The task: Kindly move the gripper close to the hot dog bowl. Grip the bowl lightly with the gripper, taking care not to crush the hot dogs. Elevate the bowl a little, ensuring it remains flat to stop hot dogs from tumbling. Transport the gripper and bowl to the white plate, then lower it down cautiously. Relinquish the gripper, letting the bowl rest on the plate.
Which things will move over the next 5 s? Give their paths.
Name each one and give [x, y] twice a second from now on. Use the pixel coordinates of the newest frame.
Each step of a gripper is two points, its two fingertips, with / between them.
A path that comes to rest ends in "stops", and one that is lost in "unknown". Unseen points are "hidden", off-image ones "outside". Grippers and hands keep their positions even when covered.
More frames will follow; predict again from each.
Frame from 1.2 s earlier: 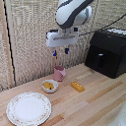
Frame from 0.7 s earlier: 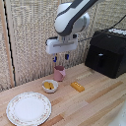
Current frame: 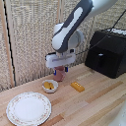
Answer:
small white bowl with hot dogs: [50, 86] [50, 86] [50, 86] [52, 86] [52, 86] [50, 82] [47, 74] [41, 76] [34, 85] [30, 95] [28, 104]
gripper: [66, 71]/[56, 74] [66, 80]/[56, 82] [66, 86]/[56, 89] [64, 87]/[57, 88] [60, 86]/[59, 86] [59, 80]/[59, 80] [56, 71]/[56, 71] [49, 70]/[48, 70] [39, 83]/[38, 83] [34, 98]/[34, 98] [34, 102]/[33, 103]

